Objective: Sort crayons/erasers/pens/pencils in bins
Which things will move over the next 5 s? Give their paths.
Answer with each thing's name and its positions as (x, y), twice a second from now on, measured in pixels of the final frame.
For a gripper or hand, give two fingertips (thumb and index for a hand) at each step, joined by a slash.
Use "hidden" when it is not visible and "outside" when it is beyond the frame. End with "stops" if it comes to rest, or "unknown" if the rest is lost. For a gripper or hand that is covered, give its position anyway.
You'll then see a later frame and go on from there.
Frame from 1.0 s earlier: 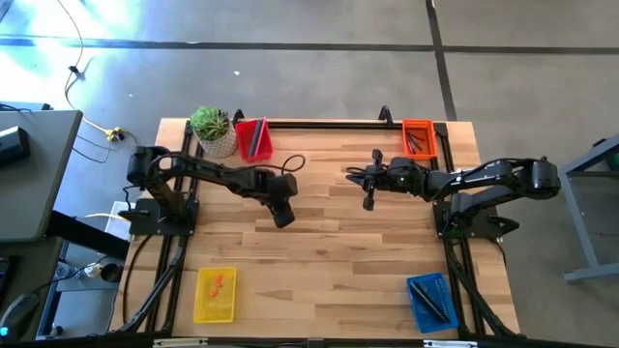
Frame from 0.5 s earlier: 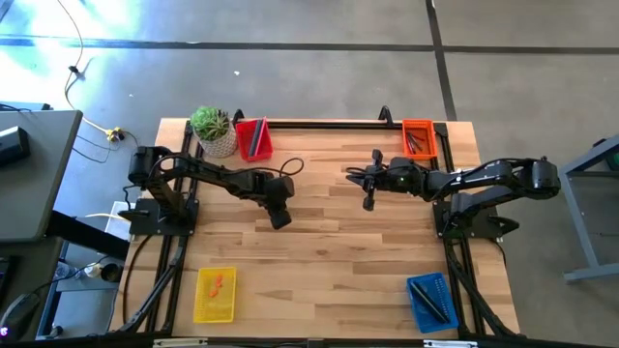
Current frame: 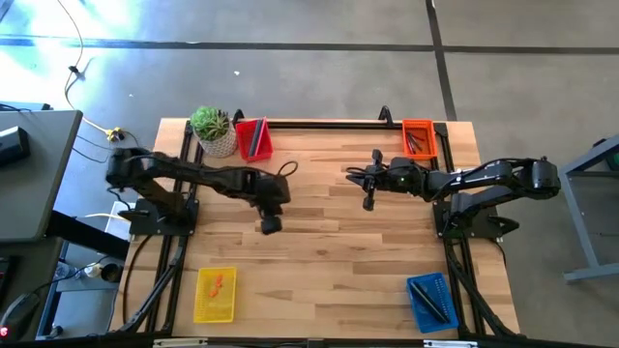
robot's left gripper: (283, 211)/(283, 211) (227, 265)/(227, 265) (212, 292)/(212, 292) (221, 285)/(221, 291) (223, 283)/(221, 292) (266, 251)/(266, 253) (280, 222)/(280, 222) (263, 198)/(263, 198) (252, 187)/(252, 187) (245, 182)/(245, 182) (243, 176)/(243, 176)
robot's right gripper: (346, 178)/(346, 178) (345, 181)/(345, 181) (343, 190)/(343, 190) (343, 191)/(343, 191) (343, 191)/(343, 191) (343, 191)/(343, 191) (343, 190)/(343, 190) (363, 178)/(363, 178) (387, 175)/(387, 175) (391, 177)/(391, 177) (392, 175)/(392, 175)

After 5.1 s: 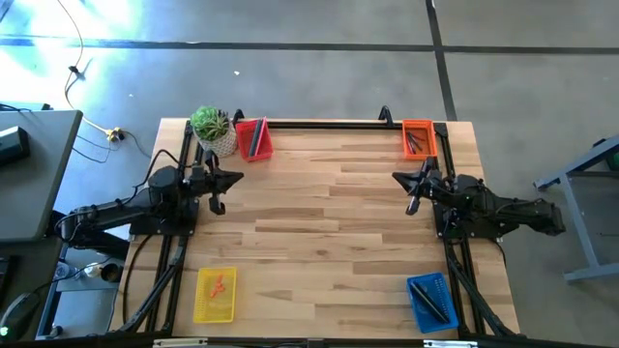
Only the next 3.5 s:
human hand: outside outside outside outside outside (4, 324)/(16, 321) (11, 310)/(23, 308) (17, 296)/(31, 295)

